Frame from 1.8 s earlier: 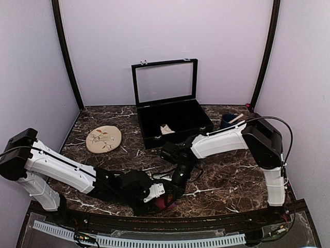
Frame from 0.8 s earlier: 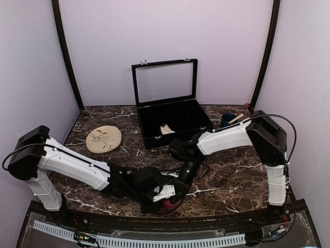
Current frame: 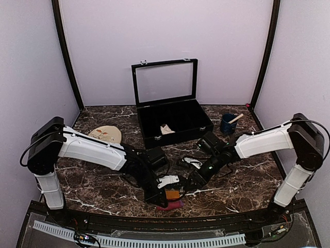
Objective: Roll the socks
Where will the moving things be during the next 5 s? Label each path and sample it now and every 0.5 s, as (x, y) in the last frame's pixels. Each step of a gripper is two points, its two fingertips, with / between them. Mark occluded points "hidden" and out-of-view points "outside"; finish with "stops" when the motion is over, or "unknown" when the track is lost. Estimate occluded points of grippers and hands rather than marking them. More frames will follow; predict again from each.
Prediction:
magenta, purple and orange socks: (171, 200) (172, 199) (171, 201) (170, 202) (168, 203) (166, 204) (164, 204) (163, 203) (162, 203) (165, 203) (167, 203)
robot's left gripper: (165, 205)/(166, 207) (167, 200)/(167, 201) (166, 203)/(167, 204) (166, 204)/(166, 204) (166, 204)/(166, 205) (164, 204)/(165, 204) (161, 203)/(161, 203) (156, 189)/(157, 190) (148, 183)/(150, 185) (149, 189)/(152, 193) (149, 192)/(152, 198)
robot's right gripper: (185, 189)/(188, 186) (192, 185)/(196, 180) (183, 201)/(186, 191) (175, 209)/(177, 198) (172, 211)/(173, 199) (172, 212)/(172, 202) (168, 208)/(169, 205) (167, 209)/(168, 206) stops

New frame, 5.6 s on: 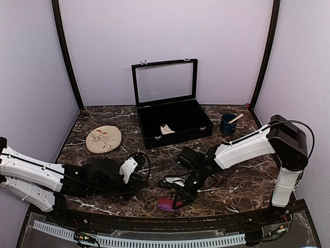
magenta, purple and orange socks: (170, 204) (162, 173) (162, 135) (168, 114) (171, 111) (171, 112) (168, 116) (164, 119) hidden hidden (157, 148)
black box with glass lid: (172, 111) (172, 111) (172, 111) (172, 111) (172, 111) (172, 111) (172, 111) (173, 112) (178, 118) (183, 125) (184, 128)
cream socks: (167, 130) (167, 130) (167, 130) (167, 130) (167, 130) (167, 130) (167, 130) (167, 131) (172, 139) (176, 148) (176, 150)
robot's left gripper: (143, 178)/(147, 184) (135, 164)/(142, 168) (129, 140)/(137, 142) (135, 128)/(147, 129) (137, 130)/(147, 130) (142, 135)/(147, 135) (143, 136)/(146, 136) (144, 137)/(147, 137) (147, 144)/(150, 143) (149, 152)/(151, 152) (145, 155)/(151, 155)
robot's right gripper: (174, 208)/(175, 206) (168, 186)/(169, 185) (161, 136)/(162, 136) (170, 115)/(173, 114) (172, 115)/(175, 114) (173, 116)/(175, 115) (173, 118)/(175, 117) (167, 123)/(169, 122) (163, 129)/(165, 128) (160, 144)/(162, 142) (161, 152)/(163, 150)

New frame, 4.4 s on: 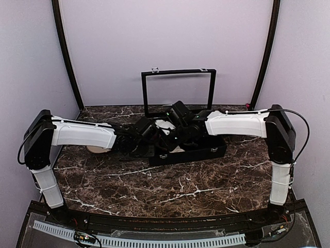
robot's left gripper: (149, 153)/(151, 153) (144, 155)/(151, 154) (141, 146)/(149, 146) (134, 146)/(142, 145) (127, 145)/(135, 144) (130, 148)/(138, 148) (132, 149)/(140, 149) stops
robot's right gripper: (160, 145)/(162, 143) (161, 152)/(163, 150) (162, 155)/(164, 153) (157, 157)/(159, 155) (159, 157)/(161, 155) (157, 157)/(164, 153) (158, 153)/(165, 148) (157, 146)/(160, 144) (156, 157)/(158, 155) (157, 157)/(159, 155) (155, 146)/(159, 144)

